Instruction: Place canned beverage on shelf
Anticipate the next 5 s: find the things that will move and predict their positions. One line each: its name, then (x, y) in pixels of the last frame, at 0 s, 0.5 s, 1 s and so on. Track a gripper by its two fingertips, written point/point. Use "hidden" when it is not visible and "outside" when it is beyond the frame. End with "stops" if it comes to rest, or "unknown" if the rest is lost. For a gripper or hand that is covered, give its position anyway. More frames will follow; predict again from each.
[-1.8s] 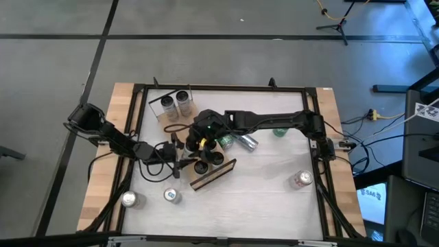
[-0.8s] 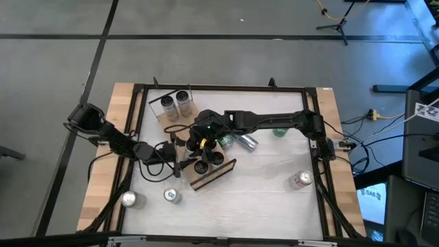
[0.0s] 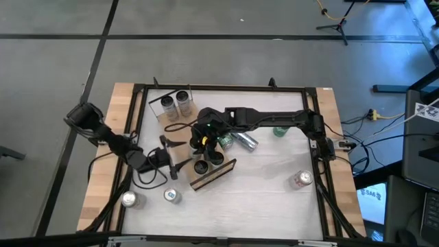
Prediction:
robot's left gripper: (187, 143)/(192, 158) (177, 141)/(184, 156) (178, 138)/(185, 153) (181, 137)/(188, 151) stops

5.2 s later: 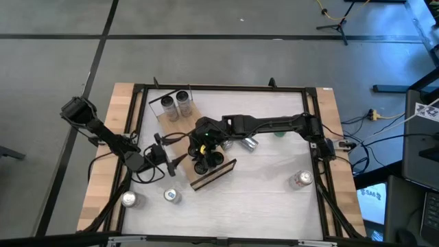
robot's left gripper: (182, 139)/(188, 153) (182, 139)/(188, 153) (182, 139)/(188, 153) (180, 137)/(186, 151) (172, 127)/(178, 140) stops
robot's right gripper: (193, 162)/(191, 148) (190, 161)/(190, 142) (192, 157)/(190, 138) (220, 140)/(221, 119) (246, 139)/(248, 120) (245, 141)/(249, 124) (242, 144)/(249, 129) (244, 144)/(251, 130) (244, 145)/(251, 132) (245, 146)/(252, 133) (247, 150)/(252, 140)

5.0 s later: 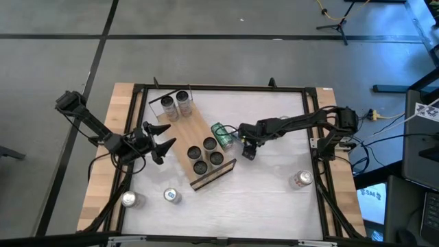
slim silver and blue can: (243, 139) (250, 143) (268, 151) (282, 165) (286, 174) (287, 176) (286, 177) (285, 176) (282, 175) stops
robot's right gripper: (247, 150)/(252, 140) (255, 154)/(260, 146) (275, 161)/(279, 153) (283, 176)/(291, 170) (288, 182)/(296, 177) (286, 185)/(295, 180) (286, 185)/(295, 180) (285, 185)/(294, 180) (282, 186)/(295, 179) (277, 183)/(288, 175) (275, 171)/(283, 159)

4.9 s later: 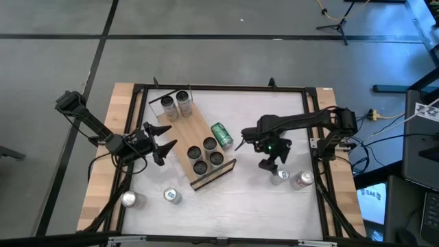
slim silver and blue can: (280, 176) (280, 176) (280, 176) hidden hidden hidden hidden hidden (266, 163) (265, 147) (263, 137)
robot's right gripper: (275, 175)/(284, 164) (269, 162)/(270, 147) (281, 183)/(277, 165) (289, 186)/(281, 168) (289, 182)/(282, 165) (286, 181)/(281, 169) (284, 182)/(283, 170) (270, 173)/(276, 163) (266, 163)/(275, 156) (264, 150)/(273, 143) (262, 134)/(271, 129)

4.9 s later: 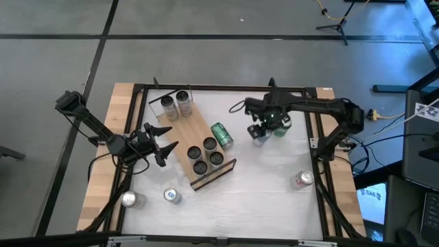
robot's right gripper: (261, 136)/(271, 131) (262, 135)/(272, 131) (262, 134)/(271, 130) (261, 134)/(271, 130) (261, 134)/(270, 130) (258, 135)/(272, 129) (258, 135)/(273, 129) (251, 127)/(264, 119) (259, 130)/(262, 115) (263, 137)/(264, 122) (263, 142)/(264, 127)

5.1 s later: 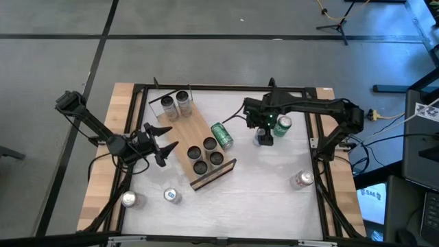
slim silver and blue can: (261, 136) (260, 136) (260, 136) (259, 136) (252, 131) (240, 124) (226, 115) (217, 112) (209, 112) (207, 114) (207, 116)
robot's left gripper: (173, 128)/(178, 142) (173, 128)/(178, 142) (172, 128)/(178, 141) (172, 124)/(179, 137) (177, 119)/(183, 133) (177, 118)/(183, 131) (178, 119)/(184, 132) (177, 118)/(184, 131) (178, 115)/(184, 128) (185, 105)/(192, 120) (197, 104)/(201, 120)
robot's right gripper: (262, 142)/(263, 127) (259, 143)/(260, 128) (260, 140)/(260, 128) (259, 138)/(260, 129) (252, 133)/(253, 124) (242, 124)/(243, 115) (227, 111)/(228, 101) (219, 113)/(219, 104) (210, 113)/(210, 104) (210, 114)/(211, 105) (209, 116)/(211, 107)

